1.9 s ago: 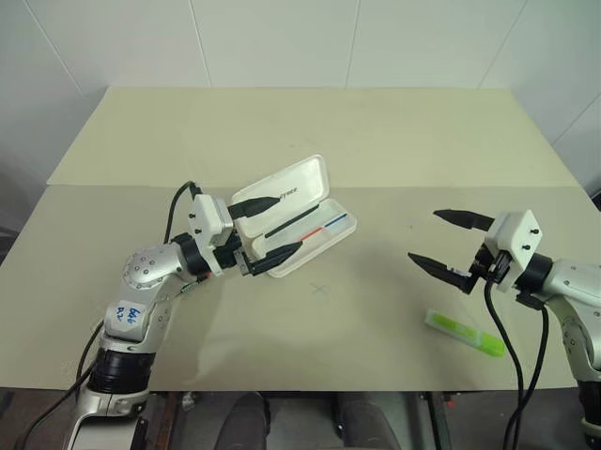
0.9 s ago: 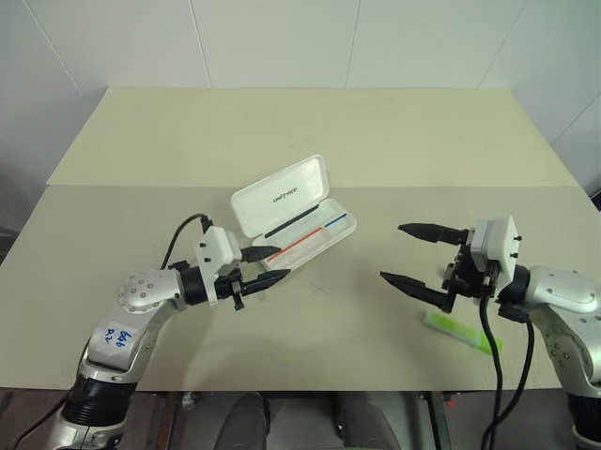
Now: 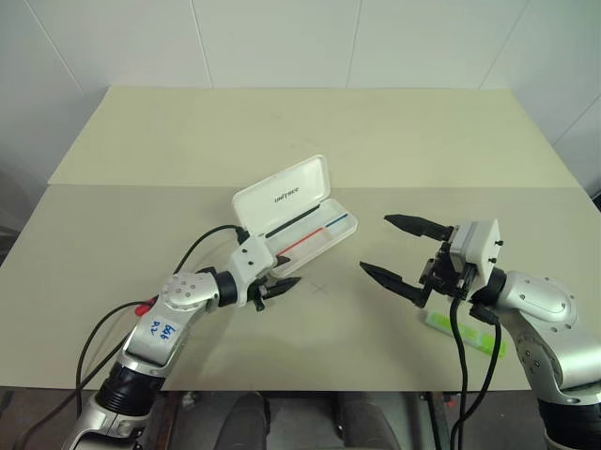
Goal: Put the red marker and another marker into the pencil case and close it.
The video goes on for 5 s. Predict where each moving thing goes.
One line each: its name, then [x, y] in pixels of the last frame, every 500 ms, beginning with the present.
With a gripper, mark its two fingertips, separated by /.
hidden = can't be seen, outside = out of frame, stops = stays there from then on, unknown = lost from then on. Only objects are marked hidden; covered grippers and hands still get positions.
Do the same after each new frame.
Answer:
white pencil case: [295, 217] [300, 213] [300, 217] [314, 250] [318, 256] stops
red and black marker: [172, 292] [172, 292] [172, 292] [172, 292] [172, 292] [172, 292] hidden hidden [172, 292] [180, 293] [206, 284]
left gripper: [291, 260]/[301, 278] [297, 263]/[300, 267] [292, 272]/[295, 276] [288, 301]/[290, 306] [298, 297]/[299, 318] [296, 287]/[298, 323] [251, 272]/[262, 318] [201, 277]/[218, 314] [162, 280]/[183, 312] [179, 289]/[188, 299] [206, 280]/[214, 291]
right gripper: [383, 217]/[360, 262] [386, 223]/[362, 270] [398, 251]/[381, 299] [421, 250]/[403, 296] [418, 244]/[398, 291] [407, 241]/[387, 288] [395, 239]/[376, 286] [388, 235]/[371, 282] stops

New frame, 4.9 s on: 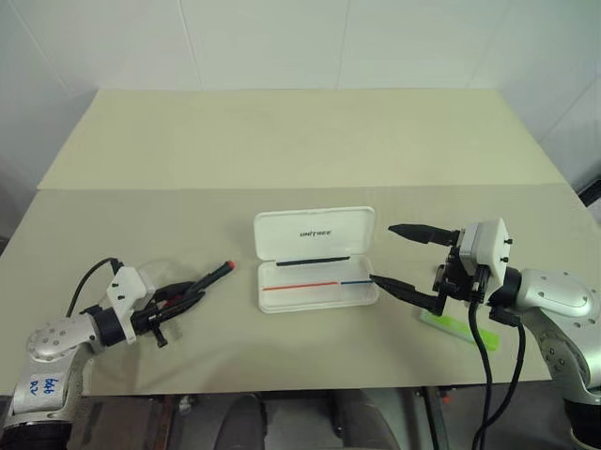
white pencil case: [316, 259] [312, 259] [309, 259] [309, 259] [309, 259] [309, 259] [307, 258] [304, 258] [302, 258] stops
red and black marker: [197, 286] [244, 274] [284, 267] [305, 269] [311, 270] [310, 276] [308, 277] [306, 277] [304, 277] stops
green highlighter: [459, 329] [455, 326] [452, 323] [452, 323] [452, 323] [452, 323] [449, 322] [445, 319] [431, 308] [406, 291] [381, 274]
left gripper: [197, 282]/[206, 292] [241, 270]/[247, 283] [279, 262]/[285, 277] [300, 263]/[305, 278] [307, 264]/[311, 278] [310, 259]/[316, 290] [309, 262]/[316, 305] [307, 267]/[316, 320] [292, 263]/[302, 316] [271, 257]/[281, 308] [249, 251]/[261, 301]
right gripper: [388, 228]/[369, 276] [391, 241]/[372, 289] [395, 246]/[375, 294] [399, 242]/[376, 288] [400, 239]/[374, 286] [399, 236]/[373, 283] [423, 257]/[401, 302] [452, 284]/[435, 326] [438, 287]/[427, 322] [413, 276]/[406, 305] [388, 266]/[385, 288]

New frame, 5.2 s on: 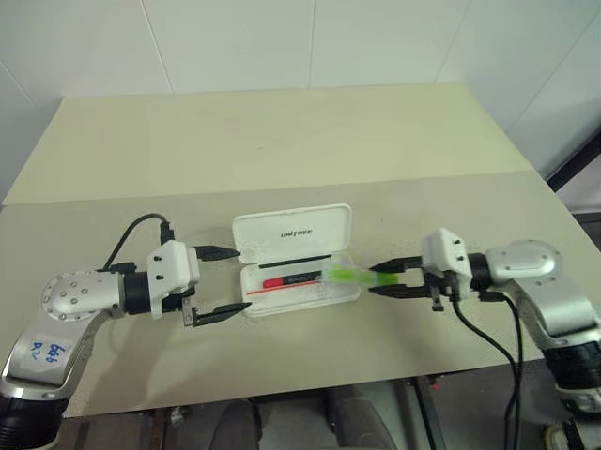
white pencil case: [297, 259] [293, 259] [289, 260] [286, 260] [287, 260] [288, 260] [289, 260] [285, 259] stops
green highlighter: [361, 277] [318, 288] [288, 294] [276, 295] [277, 297] [278, 297] [279, 297] [276, 297] stops
small gray eraser: hidden hidden hidden hidden hidden hidden [425, 262] [408, 259] [389, 258] [362, 265] [351, 271]
left gripper: [240, 253]/[252, 303] [233, 263]/[244, 312] [228, 269]/[239, 318] [228, 268]/[240, 317] [235, 265]/[247, 315] [262, 259]/[273, 310] [290, 253]/[300, 306] [287, 253]/[298, 305] [283, 253]/[293, 304] [276, 253]/[287, 303] [272, 255]/[284, 304]
right gripper: [369, 268]/[368, 290] [326, 276]/[327, 297] [293, 281]/[297, 301] [278, 281]/[285, 303] [287, 271]/[298, 306] [368, 259]/[368, 290] [448, 247]/[438, 274] [421, 247]/[412, 268] [395, 250]/[389, 266] [362, 260]/[360, 272] [349, 263]/[349, 281]

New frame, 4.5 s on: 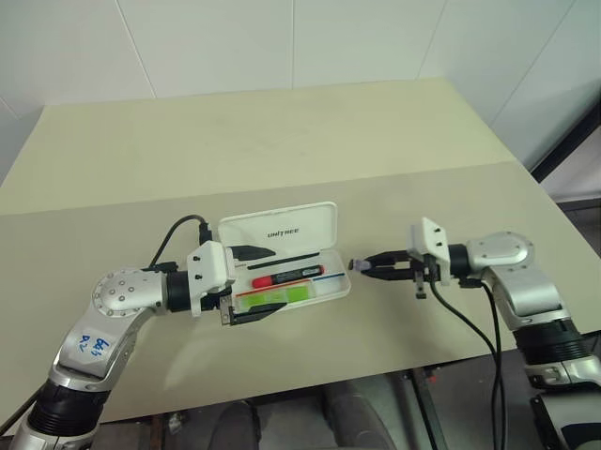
white pencil case: [284, 261] [283, 261] [282, 261] [281, 261] [282, 261] [284, 262] [284, 262] [284, 262] [285, 262] [285, 266] [290, 279]
small gray eraser: [362, 265] [351, 271] [340, 277] [332, 281] stops
left gripper: [276, 253]/[287, 303] [272, 255]/[284, 304] [269, 256]/[281, 306] [266, 258]/[279, 307] [256, 251]/[269, 298] [251, 250]/[259, 287] [228, 248]/[234, 270] [206, 245]/[209, 253] [215, 240]/[217, 243] [224, 236]/[226, 240] [251, 253]/[252, 256]
right gripper: [362, 260]/[360, 272] [349, 263]/[349, 281] [336, 266]/[339, 289] [324, 265]/[330, 293] [359, 250]/[358, 291] [389, 239]/[382, 290] [389, 234]/[381, 285] [390, 230]/[381, 280] [390, 228]/[380, 278] [389, 226]/[378, 276] [386, 227]/[373, 276]

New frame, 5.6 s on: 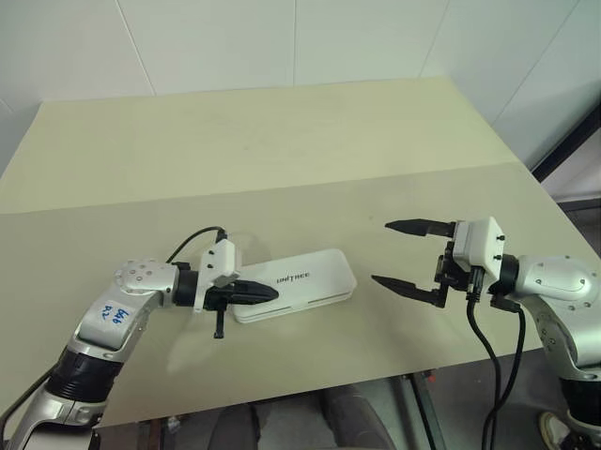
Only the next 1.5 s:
left gripper: [278, 292]/[279, 295] [279, 284]/[280, 287] [281, 285]/[281, 288] [251, 241]/[257, 261]

